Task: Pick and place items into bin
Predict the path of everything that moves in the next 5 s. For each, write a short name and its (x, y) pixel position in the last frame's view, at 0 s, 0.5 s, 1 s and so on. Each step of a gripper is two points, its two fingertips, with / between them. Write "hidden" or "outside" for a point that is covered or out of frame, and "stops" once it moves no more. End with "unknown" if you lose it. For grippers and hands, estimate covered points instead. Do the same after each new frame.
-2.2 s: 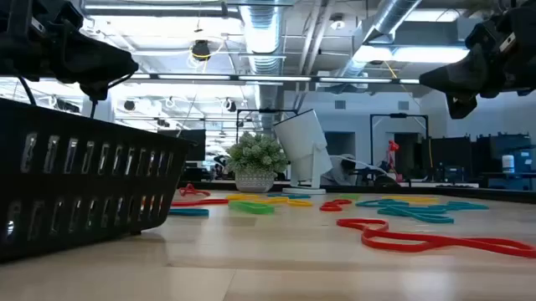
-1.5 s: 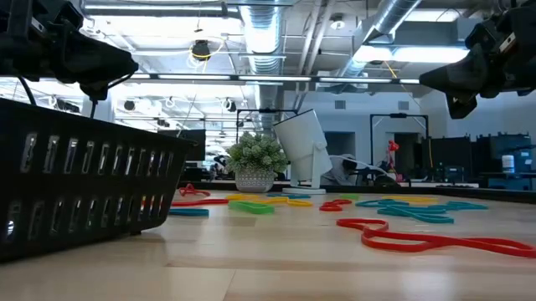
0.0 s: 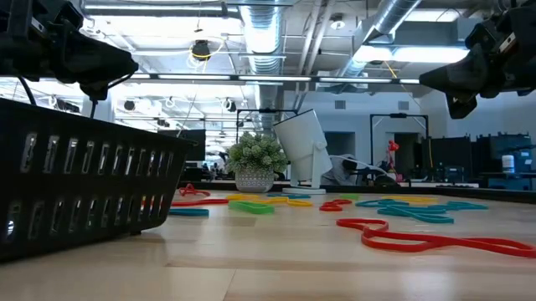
robot's left gripper: (137, 66)/(131, 57) (137, 65)/(131, 57) (137, 66)/(132, 55) (137, 66)/(131, 52) (136, 68)/(131, 54) (141, 74)/(141, 61) (142, 71)/(141, 58) (140, 51)/(139, 38) (145, 37)/(144, 25) (172, 61)/(176, 53) (179, 61)/(183, 52)
robot's right gripper: (419, 83)/(419, 83) (419, 83)/(419, 83) (419, 83)/(419, 83) (416, 83)/(416, 83) (418, 121)/(417, 121) (422, 173)/(422, 174) (414, 175)/(416, 175) (401, 151)/(404, 153) (415, 176)/(418, 177) (414, 184)/(417, 184) (415, 188)/(419, 188)

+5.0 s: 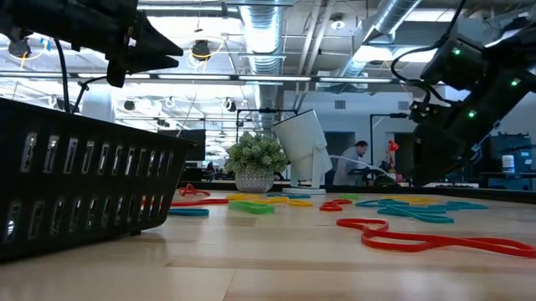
yellow rubber band: (409, 199) (409, 199) (409, 199) (409, 199) (409, 199) (409, 199) (409, 199) (409, 199) (409, 199) (409, 199) (399, 192)
robot's left gripper: (179, 61)/(183, 52) (180, 63)/(184, 54) (181, 63)/(185, 55) (181, 63)/(185, 55) (180, 70)/(184, 62) (180, 63)/(185, 54) (182, 70)/(187, 62) (187, 88)/(192, 81) (188, 94)/(194, 86) stops
robot's right gripper: (415, 188)/(419, 188) (415, 190)/(419, 190) (414, 189)/(417, 188) (344, 96)/(347, 99) (354, 129)/(358, 131) (342, 122)/(347, 125) (303, 122)/(307, 125) (362, 189)/(364, 189) (388, 179)/(391, 178) (408, 201)/(411, 199) (409, 202)/(409, 202)

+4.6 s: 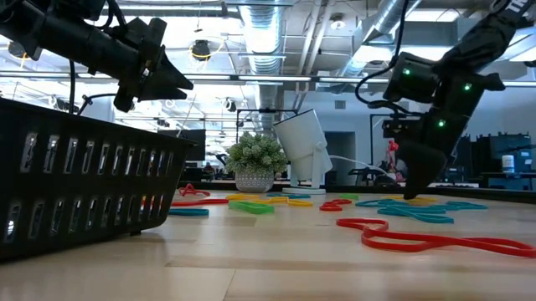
yellow rubber band: (409, 199) (397, 190) (327, 106) (239, 77) (258, 29) (274, 18) (280, 23) (281, 36) (277, 41) (275, 46) (238, 40)
robot's left gripper: (188, 93)/(194, 86) (189, 90)/(194, 83) (189, 77)/(195, 69) (187, 78)/(193, 70) (187, 78)/(193, 71) (187, 78)/(193, 71) (202, 54)/(203, 41) outside outside (282, 14)/(287, 3) outside
robot's right gripper: (409, 202)/(411, 199) (404, 199)/(404, 199) (314, 74)/(314, 74) (265, 51)/(265, 51) outside outside outside (276, 0)/(276, 0) outside outside (282, 4)/(281, 10)

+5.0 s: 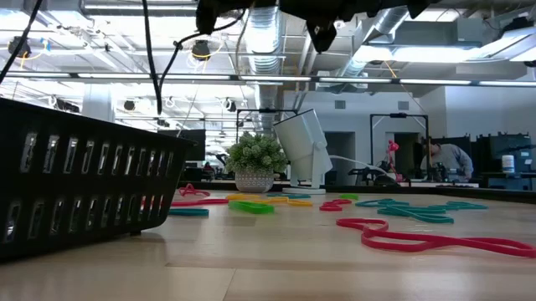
yellow rubber band: (238, 40) (162, 7) (128, 56) (94, 105) (56, 207) (49, 220) stops
yellow rubber band: (146, 203) (146, 203) (146, 203) (146, 203) (146, 203) (146, 203) (146, 203) (146, 203) (146, 203) (161, 172) (131, 68)
robot's left gripper: outside outside (108, 17)/(108, 17) (116, 101)/(114, 96) (94, 114)/(81, 78) (161, 111)/(157, 105) (123, 107)/(122, 108) (139, 156)/(140, 153) (149, 195)/(150, 196) (167, 179)/(167, 179) (159, 45)/(159, 45)
robot's right gripper: (282, 4)/(281, 10) (327, 34)/(322, 47) outside (428, 53)/(417, 62) (424, 56)/(414, 65) (413, 80)/(405, 86) (413, 99)/(405, 103) stops

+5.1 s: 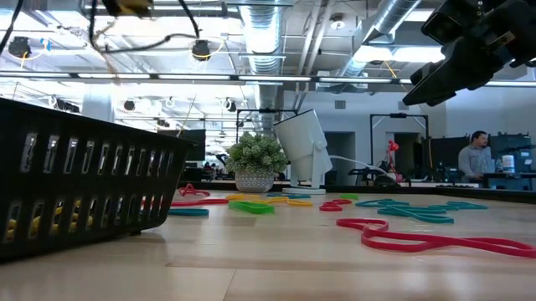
yellow rubber band: (117, 35) hidden hidden (42, 54) (43, 127) (57, 212) (65, 214) (70, 216) stops
robot's left gripper: (148, 16)/(148, 16) (69, 92)/(69, 92) outside (89, 47)/(89, 47) (82, 160)/(82, 160) (70, 203)/(55, 204) (85, 83)/(65, 81) outside outside outside outside
robot's right gripper: (413, 98)/(405, 103) (413, 99)/(405, 104) (414, 99)/(405, 104) (416, 103)/(408, 108) (404, 115)/(396, 118) (392, 135)/(385, 136) (352, 100)/(348, 102) (305, 144)/(302, 145) (313, 201)/(308, 200) (315, 200)/(307, 198) (312, 197)/(304, 194)

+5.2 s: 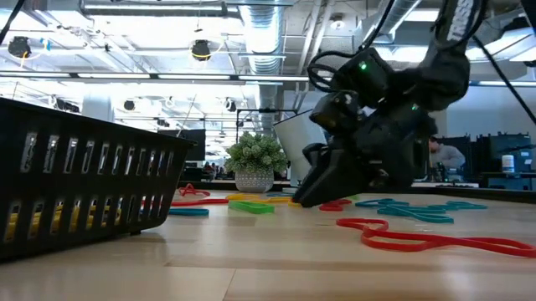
yellow rubber band: (281, 201) (280, 200) (296, 172) (332, 77) (320, 92) (306, 87) (292, 82) (259, 86) (155, 87) (116, 83) (112, 74)
robot's left gripper: outside (160, 0)/outside outside outside (287, 37)/(292, 37) (300, 31)/(305, 29) (298, 32)/(299, 32) (271, 38)/(271, 38) (131, 18)/(131, 18) (58, 25)/(58, 25) (184, 5)/(184, 5)
robot's right gripper: (305, 217)/(297, 213) (305, 219)/(302, 217) (293, 135)/(293, 135) (309, 24)/(309, 24) (302, 37)/(302, 37) (301, 29)/(301, 29) (300, 18)/(300, 18) (305, 29)/(301, 34) (325, 78)/(320, 84) stops

